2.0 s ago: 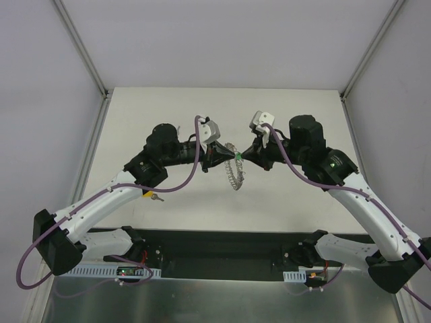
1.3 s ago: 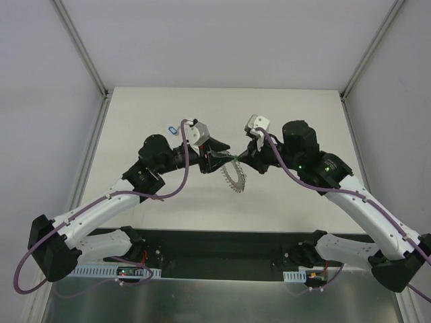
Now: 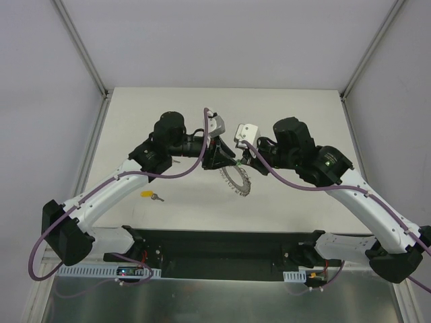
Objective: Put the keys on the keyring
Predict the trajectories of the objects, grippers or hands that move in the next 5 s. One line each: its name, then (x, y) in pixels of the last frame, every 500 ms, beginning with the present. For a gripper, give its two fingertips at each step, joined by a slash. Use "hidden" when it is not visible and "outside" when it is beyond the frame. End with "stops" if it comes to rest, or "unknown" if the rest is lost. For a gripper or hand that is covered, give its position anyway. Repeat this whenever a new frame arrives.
large metal keyring disc: (235, 179) (239, 179) (235, 182) (228, 186) (225, 188) (225, 189) (224, 190) (225, 190) (225, 189) (227, 190) (223, 185)
green-tagged key: (238, 163) (239, 163) (238, 167) (234, 176) (233, 181) (233, 182) (234, 183) (236, 183) (235, 183) (234, 184) (231, 180)
robot's left gripper: (237, 156)/(238, 162) (237, 160)/(238, 161) (233, 164)/(234, 165) (228, 170)/(228, 170) (221, 171)/(226, 180) (228, 176)/(230, 185) (230, 181)/(231, 186) (232, 180)/(232, 183) (233, 177)/(233, 181) (232, 180)/(232, 181) (228, 172)/(228, 173)
robot's right gripper: (242, 161)/(242, 161) (242, 160)/(242, 160) (241, 167)/(241, 167) (235, 178)/(235, 178) (236, 181)/(236, 181) (236, 182)/(236, 182) (236, 182)/(236, 182) (238, 181)/(238, 181) (236, 182)/(236, 182) (236, 182)/(236, 182) (233, 179)/(233, 179)

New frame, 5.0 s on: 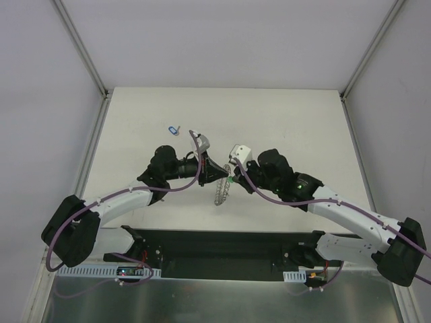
large metal keyring disc: (223, 184) (228, 184) (232, 187) (231, 191) (229, 191) (230, 190) (230, 189) (230, 190) (226, 187) (212, 168) (207, 165)
green-tagged key: (230, 180) (232, 179) (234, 180) (233, 180) (233, 180) (233, 180) (233, 179) (233, 180) (229, 177) (216, 163) hidden
robot's left gripper: (228, 171)/(228, 172) (220, 169)/(223, 174) (224, 168)/(227, 177) (229, 176)/(229, 183) (233, 178)/(233, 180) (231, 179)/(231, 179) (229, 175)/(229, 176) (228, 172)/(228, 173) (207, 152)/(219, 166) (166, 154)/(188, 161) (153, 157)/(177, 162)
robot's right gripper: (233, 179)/(233, 179) (233, 177)/(233, 177) (236, 178)/(236, 178) (236, 179)/(236, 179) (236, 180)/(236, 180) (237, 178)/(237, 178) (237, 180)/(237, 180) (235, 178)/(235, 178) (232, 177)/(232, 177) (213, 150)/(213, 150) (225, 178)/(225, 178)

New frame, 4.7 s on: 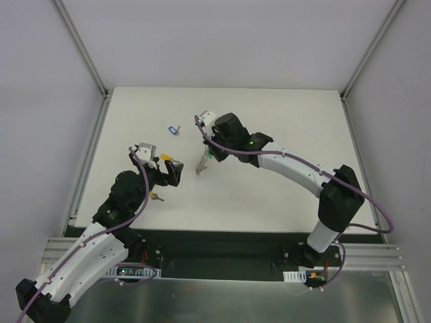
large metal keyring disc: (203, 159) (209, 168) (211, 172) (212, 172) (212, 172) (212, 173) (214, 172) (223, 173) (231, 184) (244, 186) (235, 189)
green-tagged key: (209, 156) hidden (228, 189) (228, 189) (228, 189) (228, 189) (230, 189) (229, 190) (226, 204) (233, 207) (223, 208)
solid blue-tagged key: hidden (209, 191) (209, 191) (209, 191) (209, 191) (209, 191) (209, 192) (221, 194) (224, 209) hidden hidden
robot's left gripper: (159, 156)/(182, 163) (155, 159)/(179, 164) (158, 160)/(181, 167) (164, 163)/(186, 170) (166, 163)/(188, 171) (165, 165)/(187, 173) (165, 166)/(187, 174) (175, 163)/(194, 177) (202, 152)/(210, 175) (226, 162)/(226, 177) (235, 169)/(234, 179)
robot's right gripper: (211, 152)/(211, 152) (225, 182)/(225, 182) (224, 193)/(232, 187) (236, 180)/(241, 175) (232, 174)/(235, 169) (230, 175)/(232, 171) (232, 172)/(232, 172) (232, 166)/(232, 166) (234, 170)/(234, 170) (236, 174)/(236, 174) (236, 175)/(236, 175)

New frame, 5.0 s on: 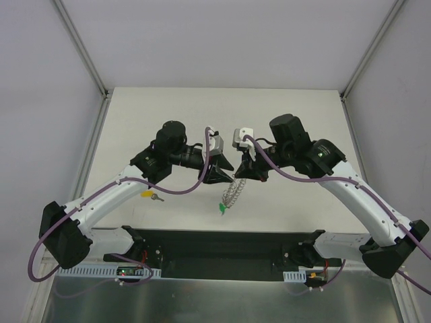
large metal keyring disc: (234, 189) (228, 183) (224, 182) (232, 181) (225, 178) (224, 180) (228, 179) (230, 180) (234, 182) (234, 178) (236, 176)
green-tagged key: (222, 209) (218, 206) (220, 206) (241, 205) (233, 201) (224, 206) (221, 202) (219, 199) (225, 203) (230, 202) (237, 200)
solid blue-tagged key: hidden hidden (220, 207) (248, 209) hidden (221, 208) hidden hidden hidden hidden hidden
robot's left gripper: (235, 170)/(234, 179) (237, 175)/(237, 176) (230, 171)/(230, 172) (228, 170)/(228, 170) (229, 168)/(229, 169) (228, 170)/(229, 171) (217, 154)/(224, 172) (161, 159)/(178, 160) (160, 160)/(166, 159) (163, 160)/(168, 158) (166, 158)/(171, 157)
robot's right gripper: (236, 175)/(236, 175) (236, 175)/(236, 175) (239, 164)/(242, 156) (230, 169)/(232, 162) (229, 168)/(230, 166) (230, 170)/(230, 170) (233, 168)/(233, 168) (235, 168)/(235, 168) (236, 169)/(236, 169) (238, 169)/(238, 169) (240, 168)/(240, 168)

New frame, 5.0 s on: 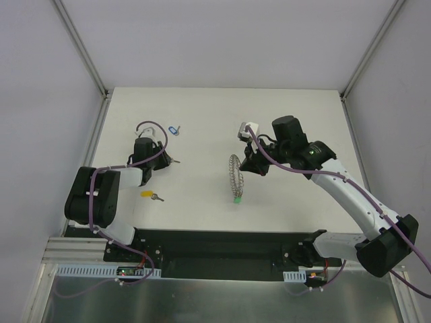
large metal keyring disc: (236, 176) (237, 176) (241, 177) (254, 173) (263, 173) (267, 174) (269, 176) (267, 178) (258, 179) (243, 179) (235, 179)
green-tagged key: (237, 200) (234, 200) (235, 200) (245, 191) (251, 189) (254, 190) (257, 193) (257, 196) (247, 197) (233, 201) (228, 204)
solid blue-tagged key: hidden hidden (238, 203) hidden hidden (257, 194) (259, 197) hidden (249, 201) (236, 204) hidden
yellow-tagged key: (170, 159) (173, 158) (183, 157) (192, 172) (207, 177) (218, 177) (221, 176) stops
robot's left gripper: (167, 158)/(171, 157) (170, 159)/(171, 159) (181, 156)/(181, 156) (195, 168)/(195, 168) (209, 178)/(209, 178) (225, 174)/(225, 175) (231, 173)/(232, 175) (227, 162)/(233, 168) (206, 143)/(218, 155) (226, 151)/(229, 169) (236, 162)/(235, 173)
robot's right gripper: (240, 168)/(240, 168) (240, 168)/(240, 168) (243, 167)/(243, 167) (259, 161)/(259, 161) (271, 161)/(271, 161) (275, 162)/(275, 162) (276, 164)/(276, 164) (276, 165)/(276, 165) (264, 167)/(264, 167) (247, 168)/(247, 168) (238, 169)/(238, 169)

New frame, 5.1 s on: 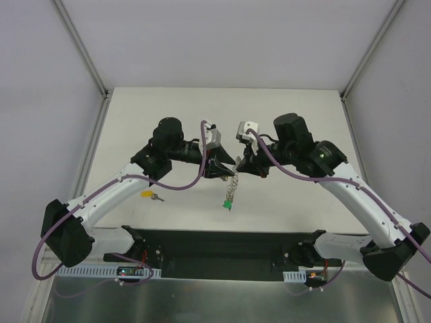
large metal keyring disc: (234, 179) (233, 179) (234, 178) (221, 181) (205, 184) (191, 187) stops
green-tagged key: (228, 205) (228, 204) (226, 203) (217, 204) (206, 207) (200, 207) (202, 206) (198, 208) stops
yellow-tagged key: (222, 175) (222, 175) (222, 175) (222, 175) (222, 175) (222, 175) (225, 177) (232, 184) stops
robot's left gripper: (236, 164)/(235, 173) (236, 166)/(236, 170) (235, 168)/(235, 171) (232, 167)/(232, 167) (206, 176)/(207, 176) (190, 179)/(190, 179) (187, 179)/(187, 179) stops
robot's right gripper: (237, 169)/(237, 169) (235, 170)/(235, 170) (235, 170)/(235, 170) (234, 171)/(236, 163) (233, 156)/(242, 147) (220, 166)/(229, 159) (216, 170)/(224, 165) (233, 178)/(240, 175) (234, 177)/(242, 173) (232, 189)/(235, 187) (234, 189)/(235, 188)

